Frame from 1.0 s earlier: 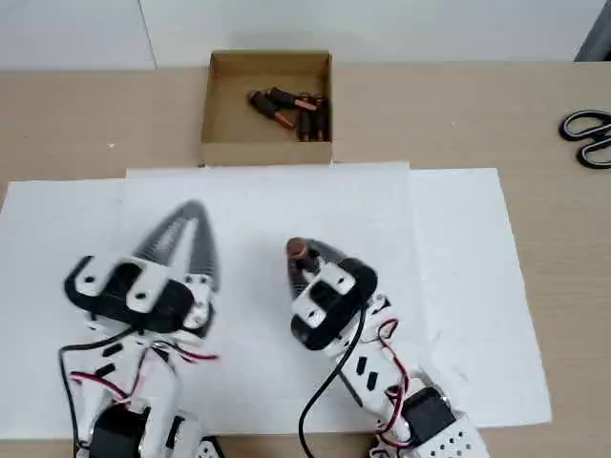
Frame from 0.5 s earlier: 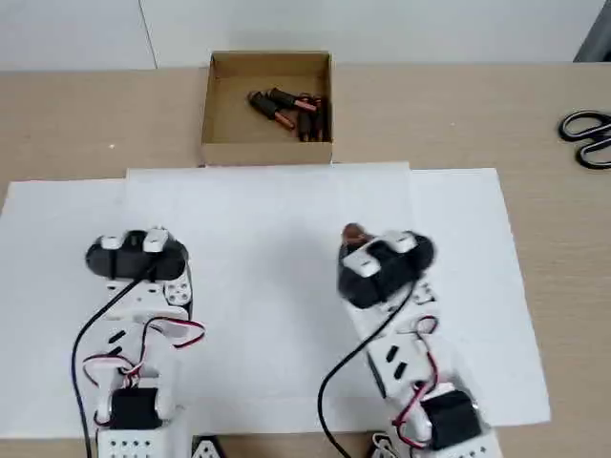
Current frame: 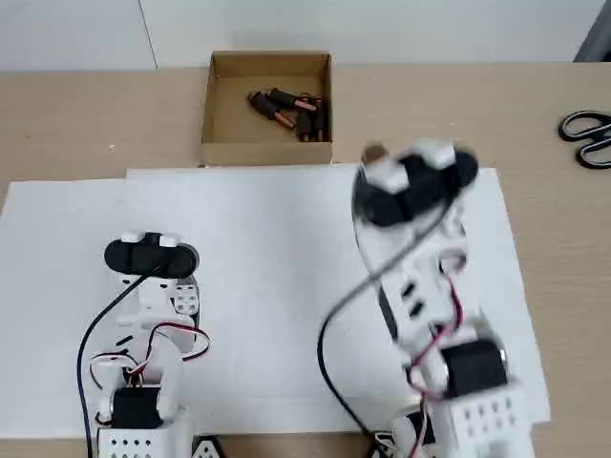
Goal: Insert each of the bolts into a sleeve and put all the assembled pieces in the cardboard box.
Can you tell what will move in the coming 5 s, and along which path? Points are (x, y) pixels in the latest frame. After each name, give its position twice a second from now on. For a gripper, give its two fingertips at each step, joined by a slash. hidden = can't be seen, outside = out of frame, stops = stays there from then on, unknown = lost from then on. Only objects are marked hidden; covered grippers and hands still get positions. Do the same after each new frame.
copper bolt in black sleeve: (379, 167) hidden hidden hidden hidden hidden (287, 121) stops
right gripper: (363, 174)/(387, 164) (306, 103)/(325, 94) (285, 107)/(302, 98) (278, 116)/(294, 107) (277, 115)/(301, 79) (296, 107)/(331, 71) (362, 117)/(403, 94) (398, 203)/(436, 191) (415, 269)/(444, 265) (414, 280)/(430, 277) (420, 285)/(430, 284)

